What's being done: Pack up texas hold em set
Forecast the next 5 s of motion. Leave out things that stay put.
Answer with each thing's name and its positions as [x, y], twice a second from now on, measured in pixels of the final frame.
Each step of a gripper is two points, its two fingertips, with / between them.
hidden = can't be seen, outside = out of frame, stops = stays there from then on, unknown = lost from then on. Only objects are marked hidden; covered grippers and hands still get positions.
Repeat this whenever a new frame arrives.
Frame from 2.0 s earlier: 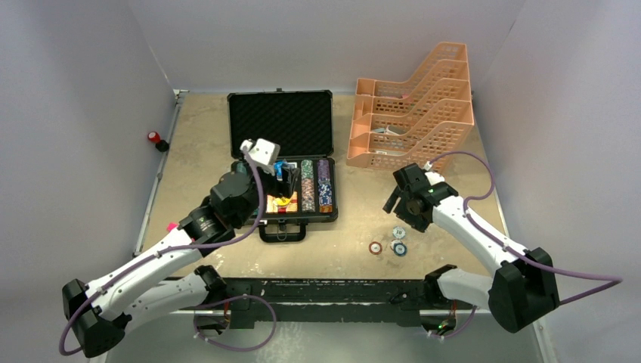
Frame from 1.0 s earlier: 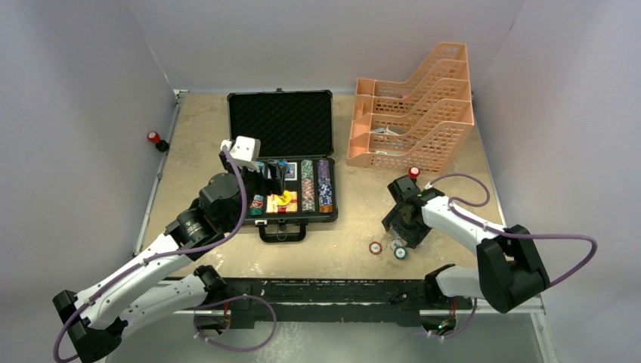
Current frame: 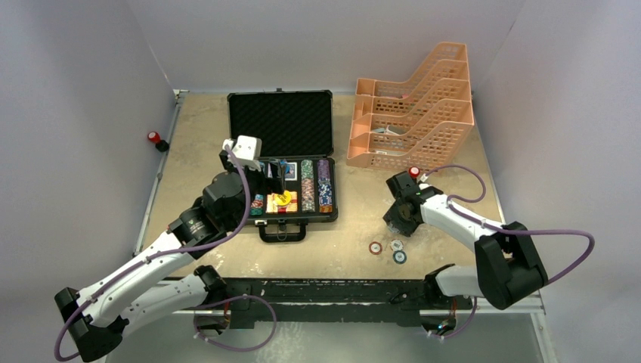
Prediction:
light blue poker chip: [394, 231] [394, 229] [391, 226] [390, 222] [377, 213] [365, 209] [364, 204] [361, 201] [350, 195] hidden hidden
robot's left gripper: [255, 158]/[285, 164] [255, 158]/[285, 164] [253, 159]/[284, 165] [269, 166]/[300, 173] [327, 189]/[346, 192] [358, 210]/[371, 213] [364, 204]/[372, 204] [364, 201]/[368, 200] [357, 199]/[358, 199] [295, 168]/[296, 167] [257, 175]/[257, 173]
robot's right gripper: [390, 223]/[401, 231] [389, 223]/[401, 230] [387, 221]/[398, 227] [387, 219]/[396, 224] [376, 206]/[384, 211] [366, 202]/[374, 207] [364, 199]/[372, 205] [362, 196]/[369, 201] [356, 193]/[373, 205] [359, 179]/[378, 192] [360, 182]/[378, 195]

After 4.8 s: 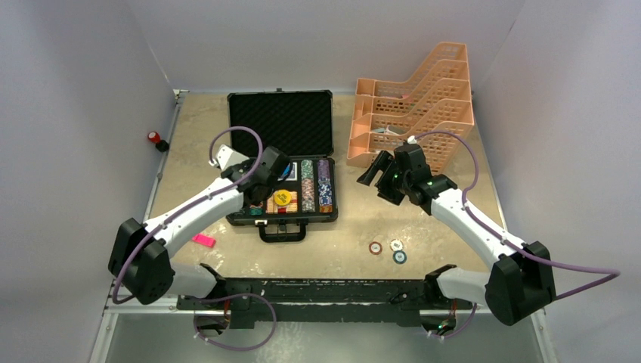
red poker chip: [376, 248] [376, 248] [376, 248] [376, 248] [376, 248] [376, 248] [376, 248] [376, 248] [372, 242] [367, 235] [363, 228]
robot's left gripper: [263, 175]/[264, 174] [255, 180]/[256, 179] [259, 187]/[260, 186] [258, 187]/[261, 181] [254, 183]/[259, 176] [255, 186]/[257, 182] [255, 185]/[258, 181] [244, 185]/[252, 174] [248, 176]/[263, 162] [273, 170]/[288, 162] [294, 183]/[313, 180]
robot's right gripper: [359, 180]/[378, 193] [360, 183]/[378, 196] [360, 185]/[378, 197] [360, 185]/[378, 197] [360, 185]/[378, 198] [360, 185]/[378, 198] [365, 189]/[384, 201] [375, 217]/[397, 228] [364, 242]/[383, 249] [368, 245]/[380, 248] [365, 238]/[375, 242]

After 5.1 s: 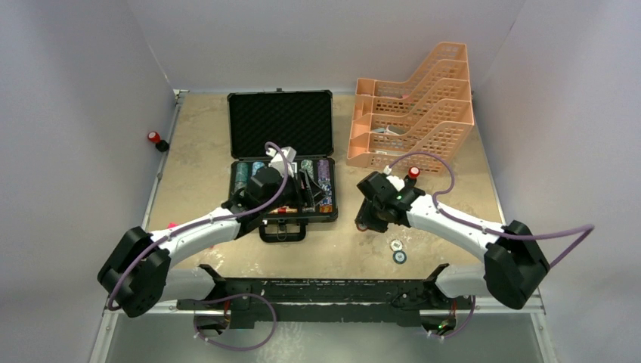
red poker chip: [362, 226] [351, 208] [347, 201] [346, 199] hidden hidden hidden hidden [325, 204] stops
robot's left gripper: [312, 193]/[327, 193] [337, 204]/[347, 206] [346, 198]/[349, 199] [341, 196]/[342, 197] [326, 212]/[326, 214] [322, 216]/[323, 217] [326, 211]/[327, 212] [322, 204]/[322, 205] [322, 199]/[326, 208] [321, 175]/[328, 186] [311, 172]/[321, 183]
robot's right gripper: [359, 221]/[369, 226] [349, 199]/[358, 205] [345, 195]/[353, 200] [354, 180]/[372, 194] [359, 186]/[376, 199] [361, 186]/[377, 200] [361, 186]/[377, 200] [361, 187]/[377, 200] [362, 188]/[379, 201] [382, 208]/[403, 222] [382, 226]/[404, 241]

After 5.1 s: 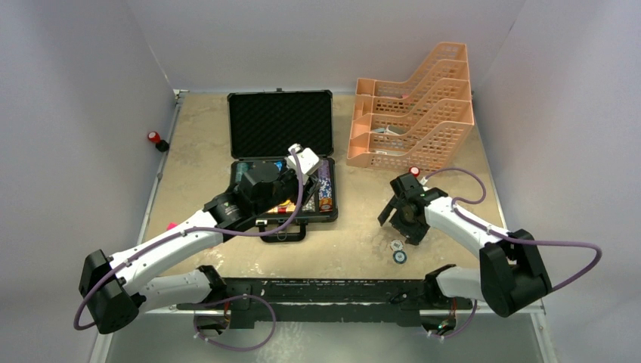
white poker chip: [397, 245] [380, 251] [371, 253] [368, 253] [366, 252] [364, 251] [364, 245] [357, 220] [351, 210] [338, 204] [309, 185]
robot's left gripper: [311, 173]/[321, 183] [308, 172]/[318, 182] [306, 170]/[317, 180] [304, 170]/[315, 180] [301, 170]/[313, 180] [300, 170]/[313, 179] [285, 166]/[308, 172] [321, 208]/[333, 211] [337, 211]/[345, 212] [344, 205]/[345, 205] [305, 182]/[306, 181]
robot's right gripper: [383, 224]/[405, 240] [367, 237]/[387, 249] [357, 249]/[376, 256] [360, 251]/[376, 256] [360, 251]/[375, 256] [360, 246]/[373, 250] [362, 243]/[372, 246] [359, 214]/[369, 218] [346, 203]/[355, 207] [342, 201]/[350, 205] [345, 180]/[368, 194]

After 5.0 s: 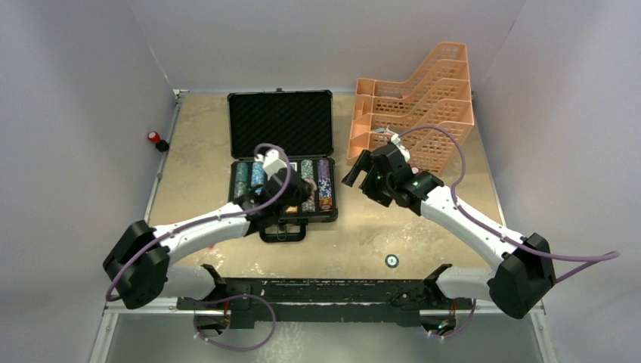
white poker chip: [309, 185] hidden hidden hidden hidden hidden hidden hidden hidden [256, 202] [256, 202]
robot's left gripper: [310, 186]/[311, 185] [248, 190]/[249, 188] [253, 201]/[254, 200] [255, 202]/[255, 201] [256, 199]/[257, 198] [259, 202]/[269, 188] [255, 198]/[260, 191] [256, 199]/[258, 196] [253, 195]/[256, 191] [253, 167]/[261, 161] [253, 162]/[267, 156]
robot's right gripper: [344, 181]/[368, 195] [345, 187]/[369, 200] [345, 189]/[369, 201] [346, 189]/[369, 201] [346, 189]/[369, 202] [346, 190]/[369, 202] [347, 192]/[370, 204] [347, 192]/[370, 204] [347, 192]/[370, 204] [364, 209]/[389, 223] [382, 229]/[405, 249]

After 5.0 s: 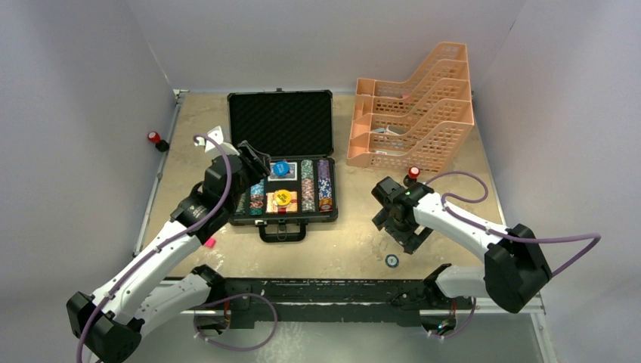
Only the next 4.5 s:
dark teal poker chip: [392, 261] [392, 261] [392, 261] [391, 261] [390, 261] [389, 261] [379, 256] [374, 249] [373, 245] [372, 244]
robot's left gripper: [253, 162]/[267, 156] [253, 164]/[268, 158] [250, 164]/[265, 157] [249, 164]/[265, 157] [248, 164]/[264, 157] [246, 164]/[262, 157] [246, 164]/[262, 156] [246, 164]/[262, 156] [249, 165]/[269, 158] [269, 178]/[289, 173]
robot's right gripper: [382, 229]/[405, 249] [382, 232]/[396, 256] [381, 239]/[393, 262] [367, 226]/[380, 246] [387, 228]/[399, 250] [389, 238]/[398, 260] [377, 241]/[387, 260] [370, 243]/[379, 254] [370, 238]/[379, 249] [369, 240]/[377, 249]

